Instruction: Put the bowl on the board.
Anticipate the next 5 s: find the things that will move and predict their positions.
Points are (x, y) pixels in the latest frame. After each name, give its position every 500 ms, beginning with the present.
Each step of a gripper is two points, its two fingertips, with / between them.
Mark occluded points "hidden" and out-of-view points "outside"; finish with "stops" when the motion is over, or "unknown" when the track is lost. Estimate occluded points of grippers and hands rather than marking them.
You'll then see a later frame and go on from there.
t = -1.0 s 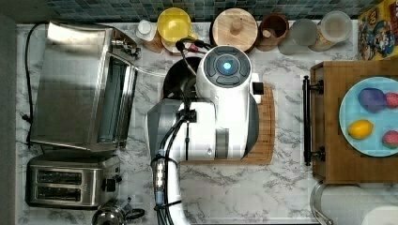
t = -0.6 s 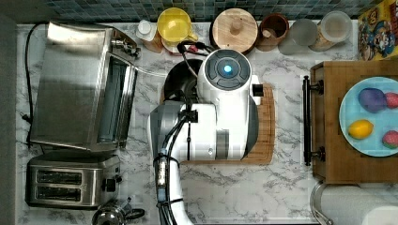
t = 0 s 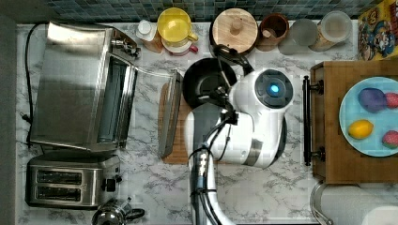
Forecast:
black bowl: (210, 85) (235, 109) (244, 123) (248, 124) stops
gripper: (232, 110)/(229, 105) (253, 136)/(251, 131) (260, 152)/(259, 147) (260, 146)/(259, 141) (260, 151)/(258, 137) (259, 151)/(255, 136) (263, 149)/(259, 134) (260, 148)/(256, 133) stops

